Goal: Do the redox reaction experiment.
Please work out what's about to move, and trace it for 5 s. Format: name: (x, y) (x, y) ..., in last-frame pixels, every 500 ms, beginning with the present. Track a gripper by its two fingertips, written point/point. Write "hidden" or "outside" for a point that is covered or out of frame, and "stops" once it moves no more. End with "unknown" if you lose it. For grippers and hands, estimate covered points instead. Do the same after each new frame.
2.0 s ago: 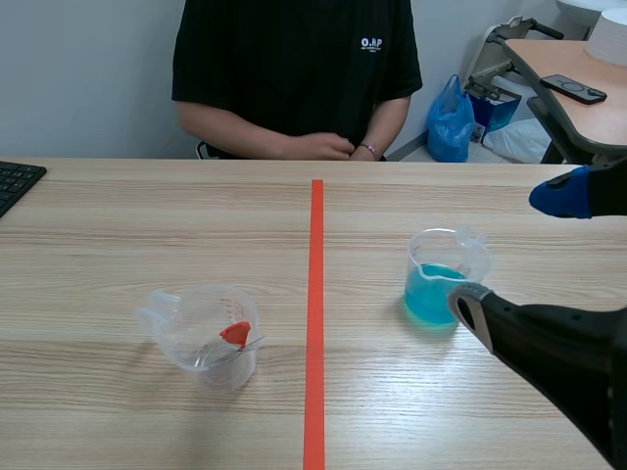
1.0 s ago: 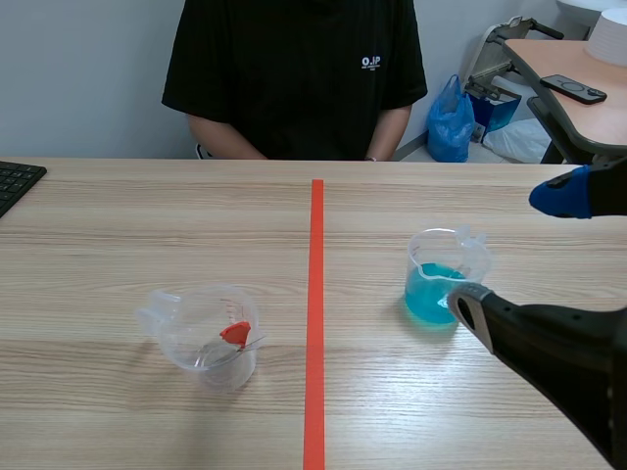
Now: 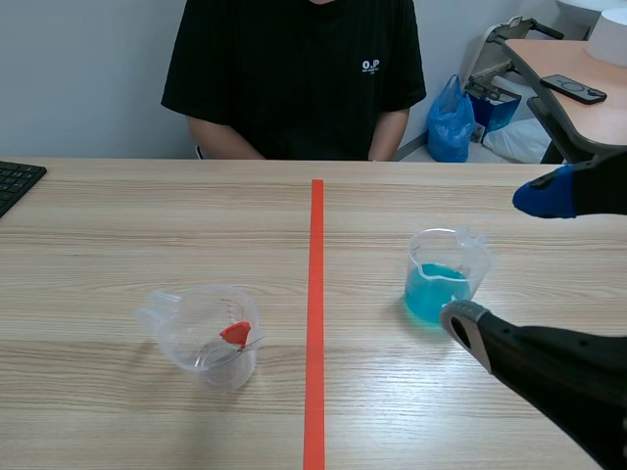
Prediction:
metal plate with red clip: (230, 350) (230, 350) (230, 350) (230, 350) (230, 350) (230, 350) (231, 339) (231, 328) (220, 296) (257, 212) (371, 142)
robot's right gripper: (458, 311)/(521, 204) (439, 327)/(481, 210) (339, 344)/(376, 232) (262, 373)/(298, 254) (257, 377)/(293, 257) (228, 357)/(266, 237) (225, 337)/(244, 265) (231, 294)/(232, 291) (202, 252)/(203, 248) (221, 115)/(223, 112) (405, 21)/(407, 18)

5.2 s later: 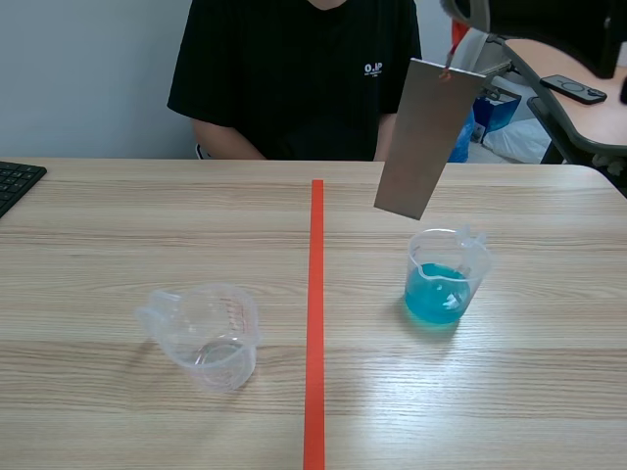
metal plate with red clip: (427, 124) (492, 139) (511, 144) (499, 146) (494, 152) stops
robot's left gripper: outside outside outside outside (84, 269)/(84, 269) (208, 186)/(208, 186) (310, 183)/(310, 183) (403, 192)/(403, 192) (414, 194)/(414, 194) (413, 194)/(413, 194) (404, 181)/(404, 181)
robot's right gripper: outside (548, 35)/(550, 34) (555, 26)/(556, 25) (533, 47)/(534, 46) stops

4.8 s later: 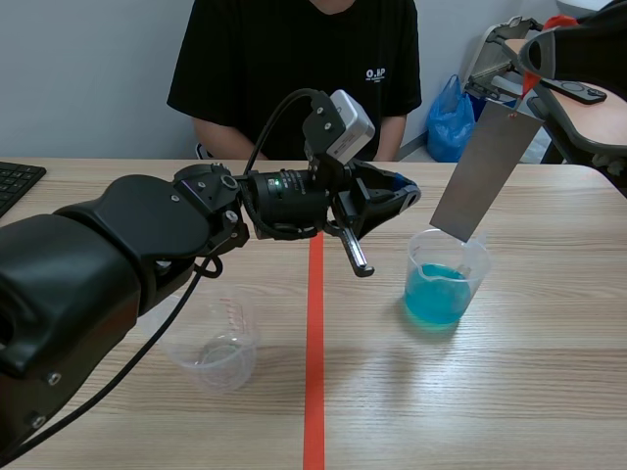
metal plate with red clip: (494, 153) (495, 157) (497, 162) (483, 184) (473, 223) (464, 248) (463, 252) (463, 252) (465, 251) (471, 247) (496, 185)
robot's left gripper: (414, 191)/(414, 191) (280, 162)/(280, 162) (55, 223)/(55, 223) outside outside outside outside stops
robot's right gripper: (531, 49)/(532, 48) (531, 50)/(532, 49) (530, 64)/(532, 63) (509, 96)/(510, 95) (498, 140)/(500, 139) (481, 184)/(482, 183) (482, 184)/(484, 183) (483, 184)/(484, 184) (482, 187)/(484, 186) (492, 173)/(494, 172) (528, 94)/(529, 93)

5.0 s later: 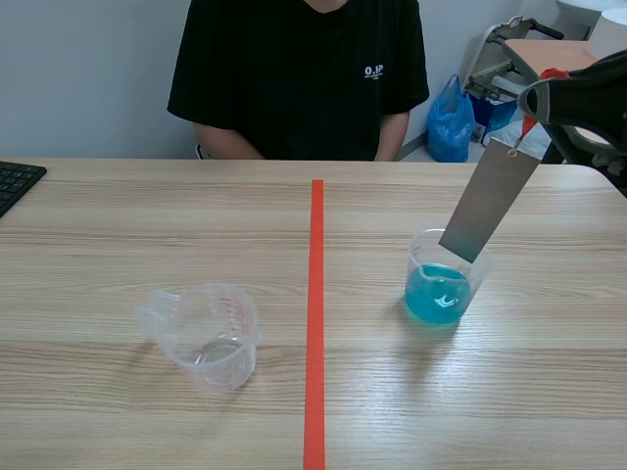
metal plate with red clip: (496, 185) (492, 159) (499, 139) (499, 141) stops
robot's left gripper: outside outside outside outside (142, 196)/(142, 196) (304, 183)/(304, 183) (371, 192)/(371, 192) (395, 192)/(395, 192) (395, 192)/(395, 192) (371, 190)/(371, 190) (193, 195)/(193, 195)
robot's right gripper: (528, 94)/(529, 93) (533, 52)/(534, 51) (540, 31)/(541, 30) (540, 29)/(541, 29) (540, 28)/(541, 28) (540, 28)/(541, 27) (540, 27)/(541, 27) (540, 27)/(541, 27) (540, 29)/(541, 28) (540, 29)/(541, 28) (539, 34)/(540, 34)

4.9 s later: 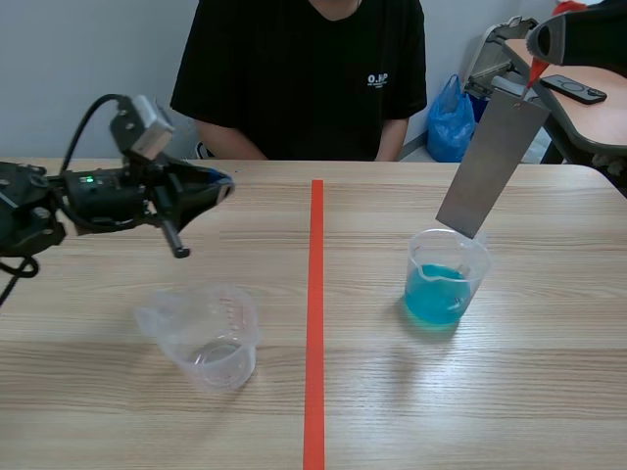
metal plate with red clip: (500, 145) (502, 147) (494, 182) (462, 249) (460, 249) (461, 250) (461, 250) (480, 216) (482, 187) (480, 164) (488, 145)
robot's left gripper: (231, 184)/(231, 184) (76, 254)/(76, 254) outside outside outside stops
robot's right gripper: (539, 34)/(540, 34) (545, 38)/(546, 38) (528, 88)/(529, 87) (480, 177)/(481, 177) (479, 180)/(481, 180) (480, 182)/(481, 181) (480, 182)/(481, 181) (492, 154)/(493, 153) (501, 100)/(503, 99) (497, 65)/(498, 64) (513, 24)/(514, 22)

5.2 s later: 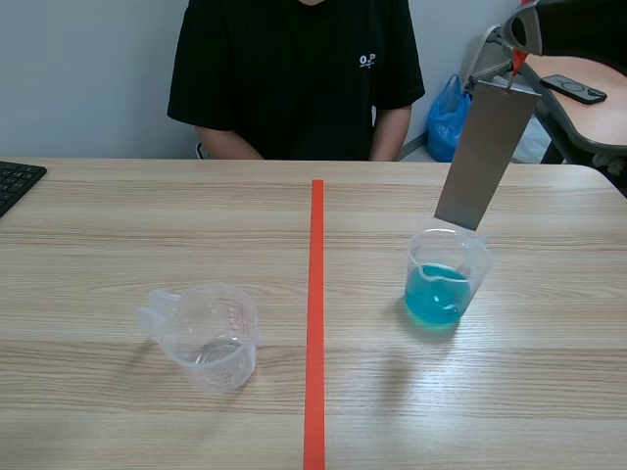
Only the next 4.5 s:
robot's left gripper: outside outside (116, 192)/(116, 192) (279, 170)/(279, 170) (377, 191)/(377, 191) (393, 182)/(393, 182) (402, 179)/(402, 179) (408, 178)/(408, 178) (408, 178)/(408, 178) (378, 175)/(378, 175)

